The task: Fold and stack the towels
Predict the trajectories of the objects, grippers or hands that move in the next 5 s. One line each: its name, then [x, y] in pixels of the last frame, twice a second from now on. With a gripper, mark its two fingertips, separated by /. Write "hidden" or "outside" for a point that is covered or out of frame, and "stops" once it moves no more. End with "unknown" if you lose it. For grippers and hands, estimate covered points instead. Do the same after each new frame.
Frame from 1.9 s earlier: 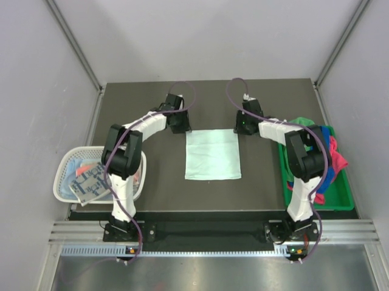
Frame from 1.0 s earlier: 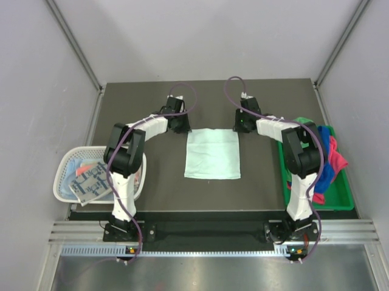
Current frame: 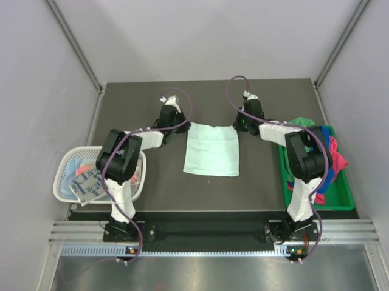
mint green towel: [211, 150] [211, 148] [211, 150] [211, 154] [211, 157] [211, 158] [210, 159] [210, 159] [210, 159] [212, 161] [213, 162]
robot's left gripper: [190, 124]/[190, 124] [189, 125]/[189, 125] [187, 133]/[187, 133] [186, 144]/[186, 144] [184, 153]/[184, 153] [184, 157]/[184, 157] [183, 161]/[184, 161] [179, 153]/[181, 153] [194, 156]/[194, 156] [190, 170]/[190, 170] [189, 155]/[189, 155]
robot's right gripper: [234, 125]/[234, 125] [238, 124]/[238, 124] [240, 134]/[240, 134] [238, 148]/[238, 148] [237, 157]/[237, 157] [237, 160]/[237, 160] [236, 163]/[237, 163] [240, 165]/[243, 165] [229, 157]/[231, 157] [232, 170]/[235, 170] [236, 167]/[239, 168]

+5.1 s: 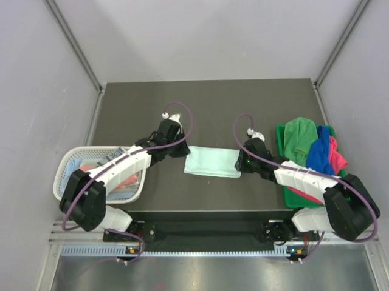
mint green towel: [213, 162] [213, 162] [213, 162] [213, 162] [213, 162] [207, 166] [169, 163] [135, 158] [125, 158] [117, 161] [113, 166]
robot's left gripper: [188, 152]/[189, 152] [172, 123]/[174, 123] [151, 138]/[154, 138] [130, 142]/[133, 141] [127, 141]/[130, 141] [126, 142]/[129, 142] [126, 144]/[128, 143] [116, 144]/[118, 143] [114, 145]/[116, 144] stops
robot's right gripper: [236, 165]/[239, 166] [198, 149]/[203, 149] [183, 155]/[188, 155] [187, 159]/[194, 158] [191, 160]/[194, 159] [190, 168]/[190, 168] [159, 156]/[159, 156] [118, 150]/[118, 150] [102, 150]/[102, 149] [95, 157]/[95, 157] [92, 164]/[92, 164]

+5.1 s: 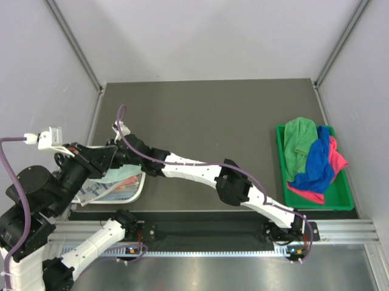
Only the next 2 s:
mint green towel: [112, 166] [111, 170] stops
robot's left gripper: [113, 146]/[116, 146] [114, 147]/[117, 147] [115, 148]/[118, 148] [111, 145]/[114, 144] [147, 136]/[150, 136]
robot's right gripper: [92, 165]/[92, 165] [91, 171]/[91, 171] [86, 177]/[97, 177] [101, 172]/[114, 170] [184, 138]/[197, 137]

